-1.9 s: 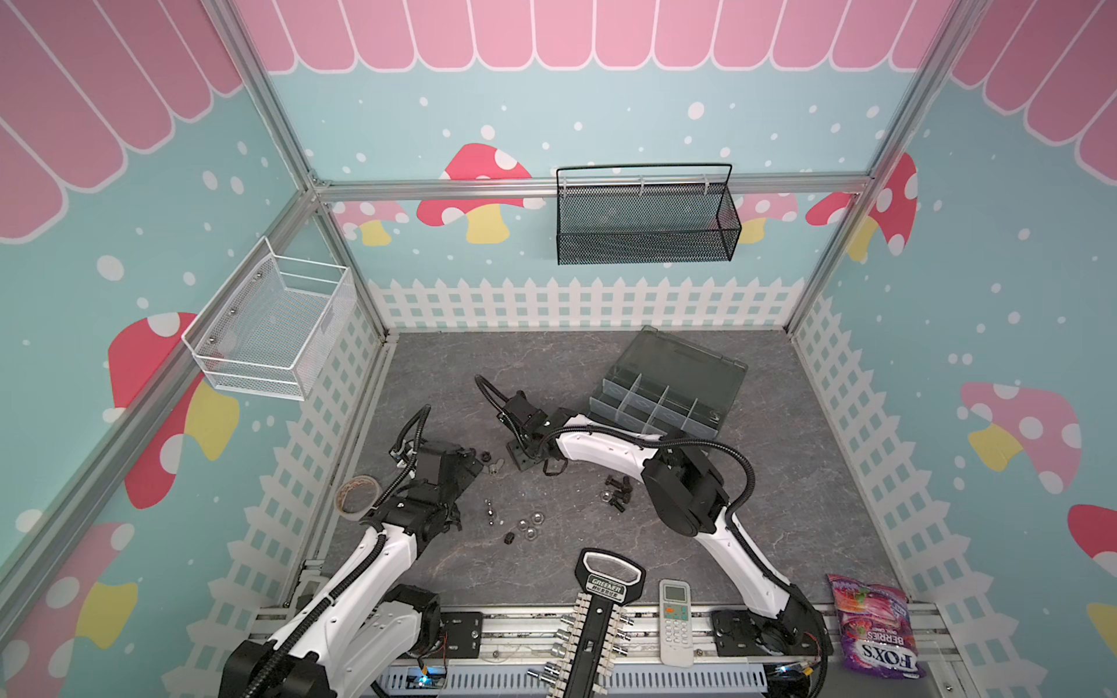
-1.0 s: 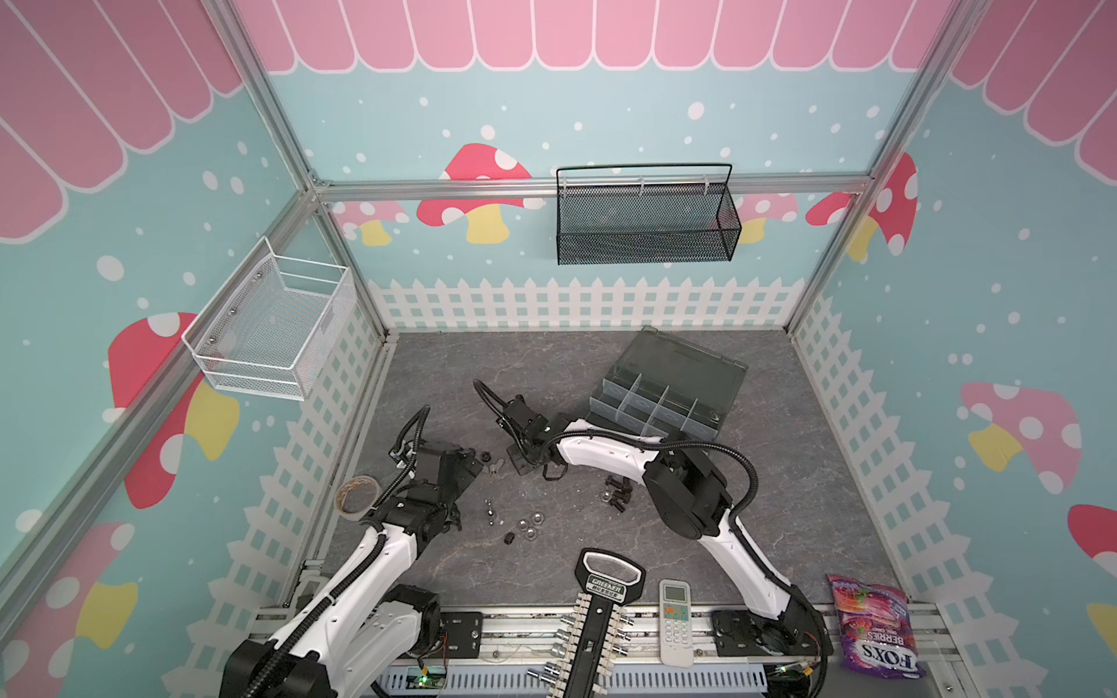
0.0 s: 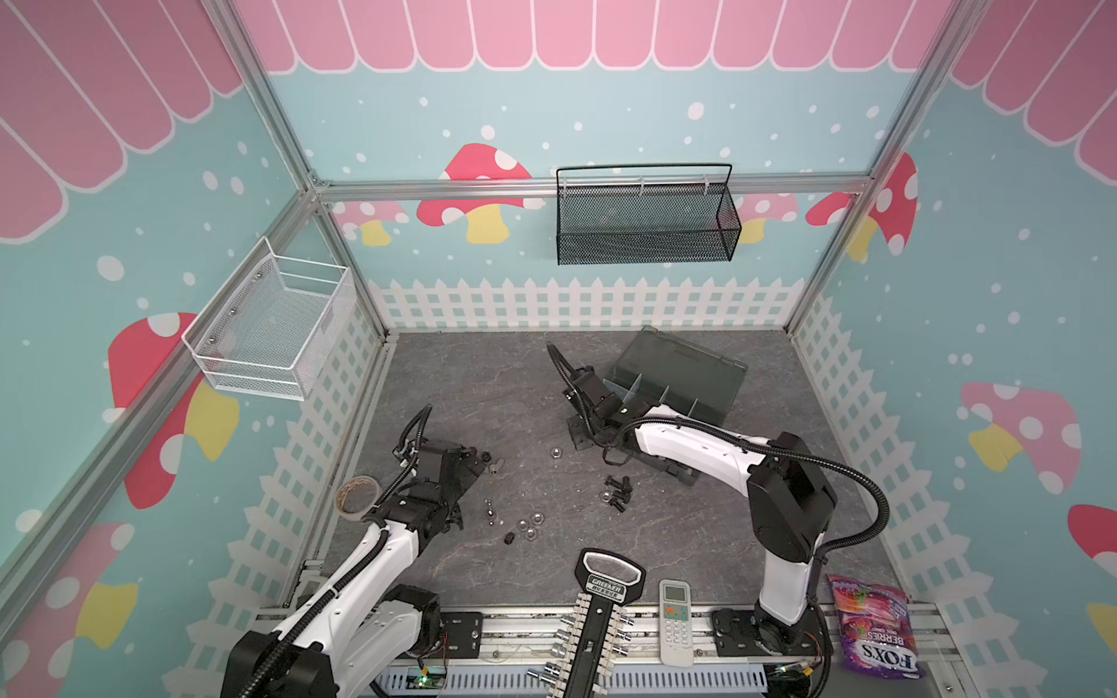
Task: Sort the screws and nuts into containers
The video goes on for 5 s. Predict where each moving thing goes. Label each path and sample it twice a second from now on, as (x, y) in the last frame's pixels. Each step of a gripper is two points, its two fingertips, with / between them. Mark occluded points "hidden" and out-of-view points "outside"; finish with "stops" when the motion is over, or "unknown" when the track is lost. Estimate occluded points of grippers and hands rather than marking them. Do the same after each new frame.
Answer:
robot's left gripper: (442, 488)/(472, 455) (443, 488)/(473, 455) (444, 488)/(474, 455) (451, 491)/(480, 460) (479, 517)/(510, 498) (480, 530)/(500, 520) (486, 524)/(496, 519) (492, 520)/(493, 519) (532, 468)/(533, 467) (606, 429)/(607, 429) (613, 428)/(614, 428)
robot's right gripper: (581, 427)/(587, 425) (615, 421)/(621, 419) (620, 430)/(627, 428) (616, 427)/(634, 422) (619, 409)/(657, 403) (621, 409)/(664, 404) (622, 409)/(665, 405) (622, 409)/(665, 405) (627, 412)/(671, 410) (652, 410)/(698, 413) (672, 408)/(720, 416)

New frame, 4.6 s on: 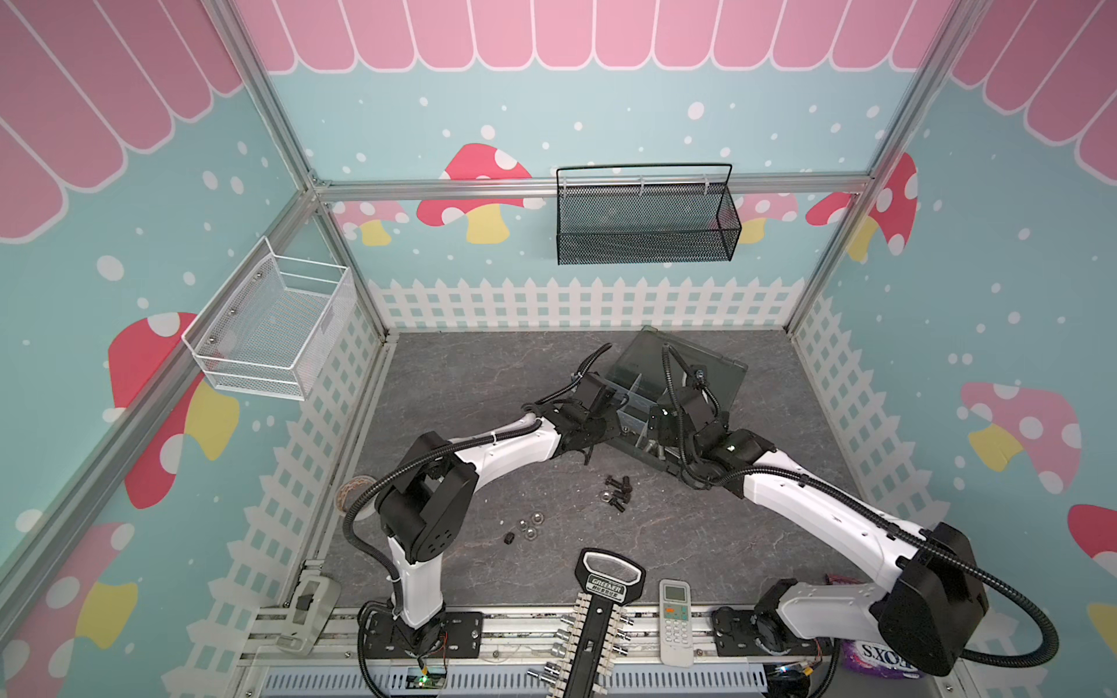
robot's left gripper: (611, 425)/(612, 425) (612, 428)/(615, 426) (605, 425)/(619, 420) (537, 430)/(562, 417) (463, 467)/(488, 450) (447, 481)/(471, 467) (450, 488)/(474, 476) (449, 477)/(471, 465) (455, 471)/(466, 466) (459, 471)/(465, 467) (467, 480)/(472, 476)

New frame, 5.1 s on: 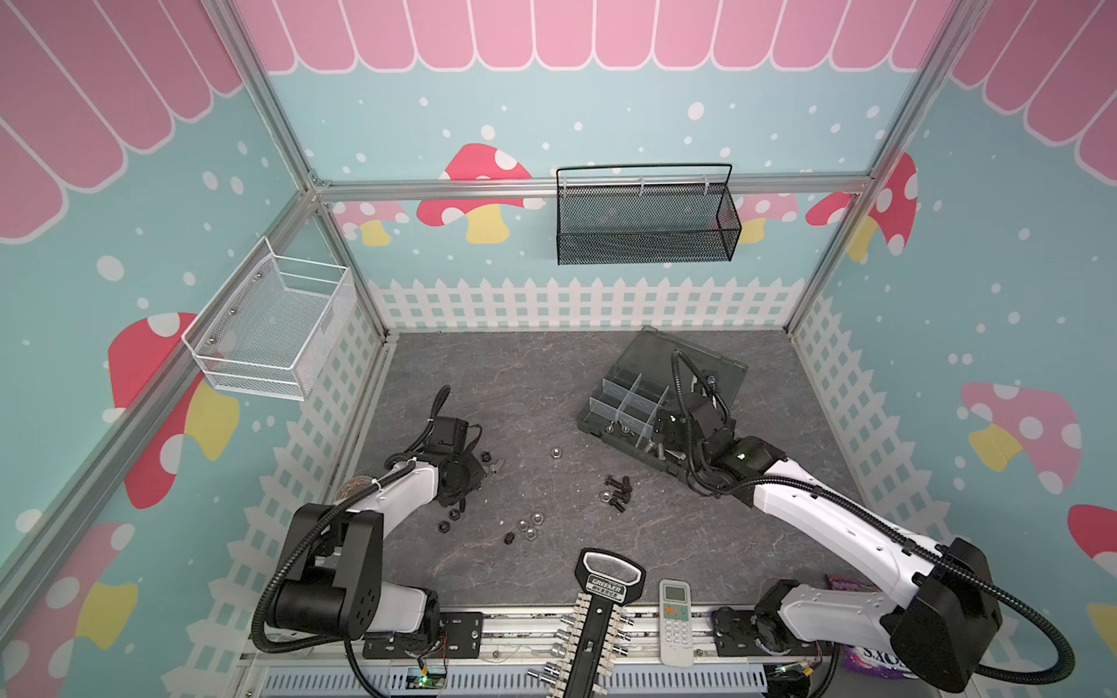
robot's left gripper: (468, 483)/(473, 479) (483, 474)/(487, 471) (559, 425)/(564, 423) (590, 413)/(594, 410) (593, 414)/(605, 408) (577, 410)/(591, 404) (499, 449)/(524, 438) (471, 466)/(507, 452) (480, 465)/(514, 453) (484, 461)/(517, 451) (491, 474)/(518, 465)

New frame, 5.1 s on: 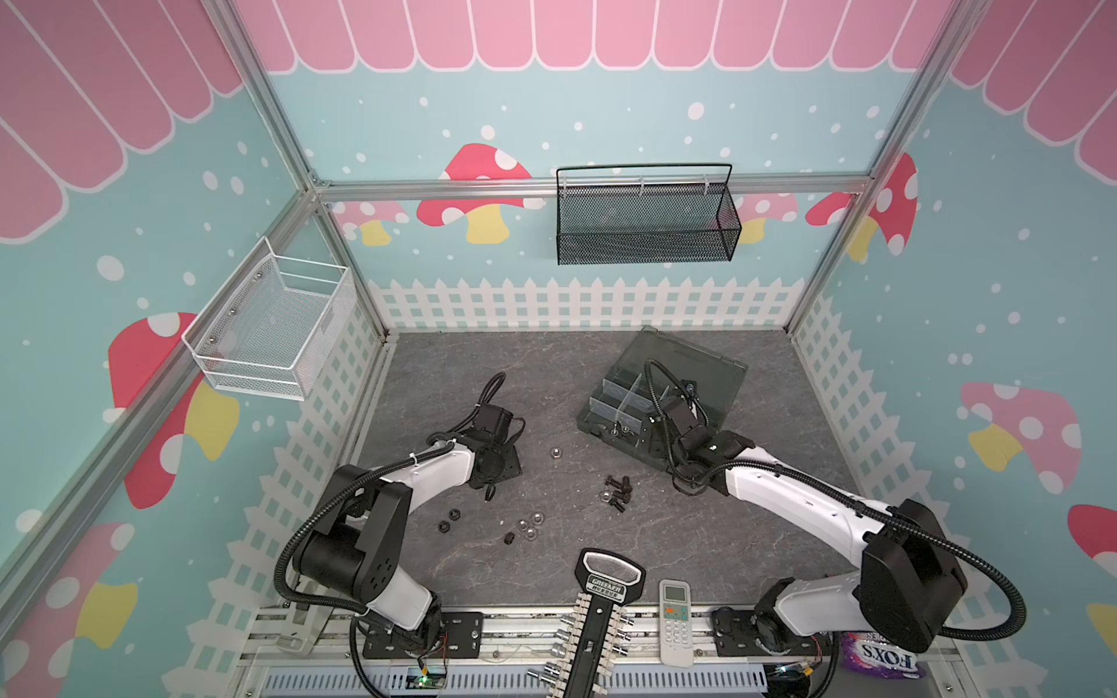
robot's left gripper: (491, 474)/(515, 466) (490, 468)/(505, 463) (494, 467)/(501, 465) (514, 462)/(520, 461) (563, 433)/(569, 431) (598, 414)/(604, 413) (599, 415)/(613, 410) (583, 407)/(610, 398) (530, 424)/(571, 410) (487, 471)/(527, 451) (481, 472)/(517, 448)
robot's right gripper: (648, 428)/(693, 435) (648, 428)/(693, 434) (648, 428)/(693, 434) (648, 428)/(693, 434) (655, 424)/(700, 433) (664, 426)/(710, 437) (664, 427)/(709, 437) (659, 431)/(704, 439) (643, 438)/(686, 442) (612, 467)/(646, 461) (612, 477)/(636, 470)

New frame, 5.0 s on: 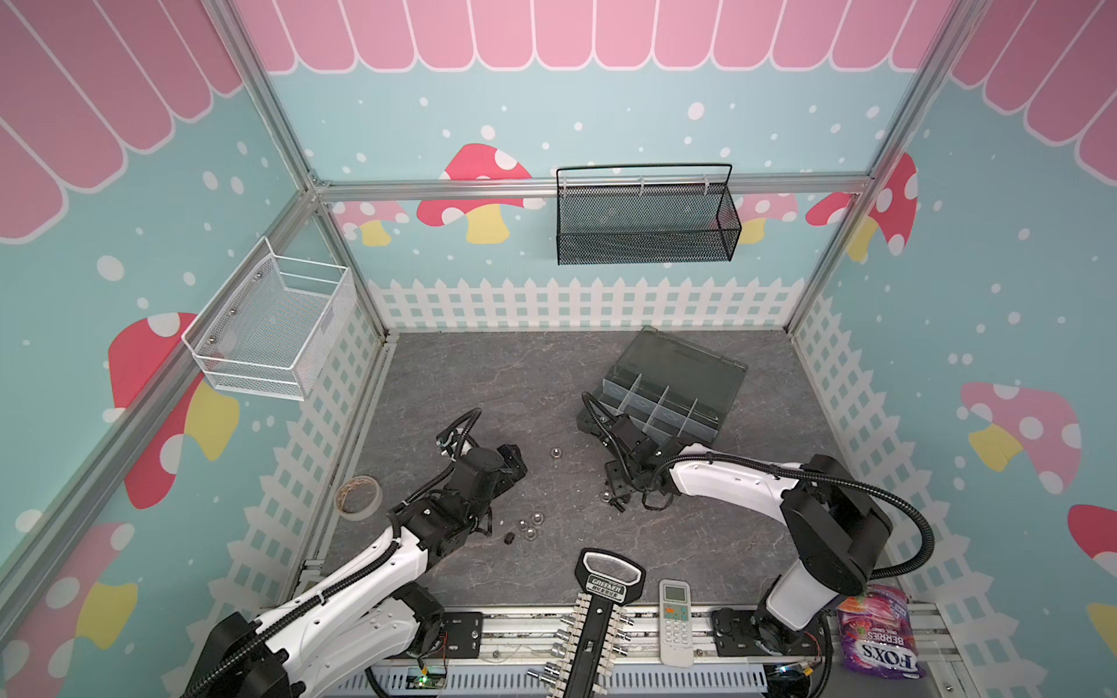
robot's right gripper: (612, 478)/(636, 471) (608, 477)/(628, 470) (607, 480)/(628, 474) (599, 482)/(617, 477) (602, 486)/(612, 483) (603, 481)/(607, 480) (627, 434)/(631, 434) (681, 434)/(686, 435) (703, 437)/(707, 438) (698, 434)/(713, 436) (689, 430)/(709, 433)

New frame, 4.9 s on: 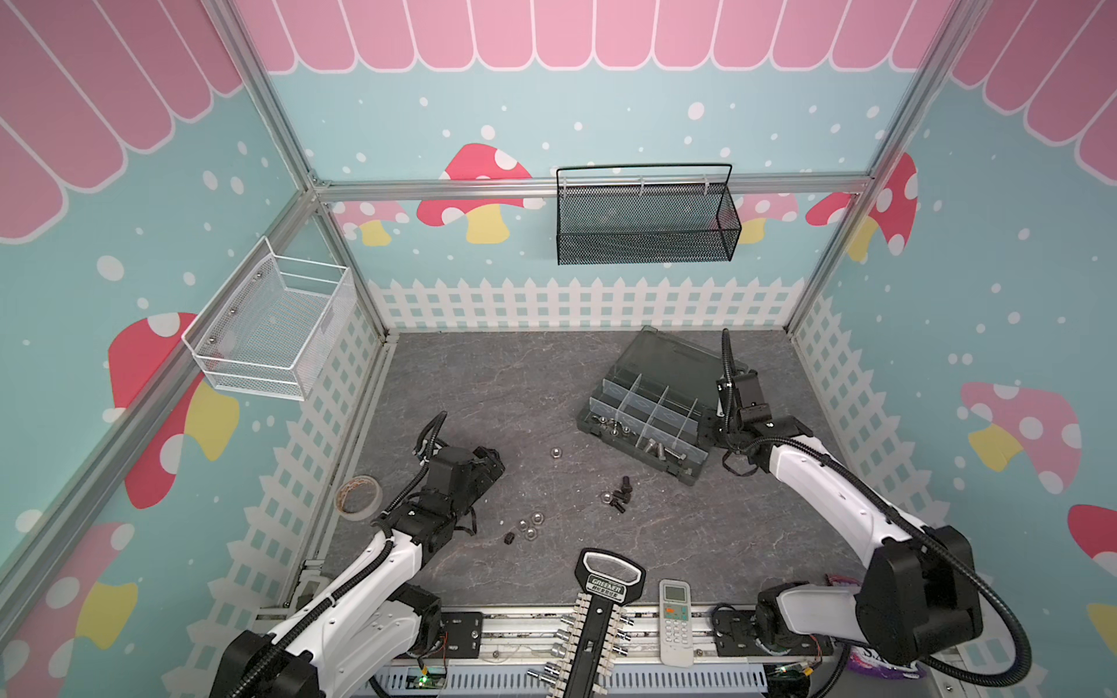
robot's right gripper: (700, 426)/(719, 429) (654, 469)/(675, 471) (624, 484)/(648, 484) (614, 488)/(643, 487) (608, 486)/(640, 483) (618, 494)/(648, 491) (624, 500)/(647, 498) (626, 500)/(642, 499) (628, 503)/(652, 503) (641, 511)/(663, 511) (628, 509)/(647, 510)

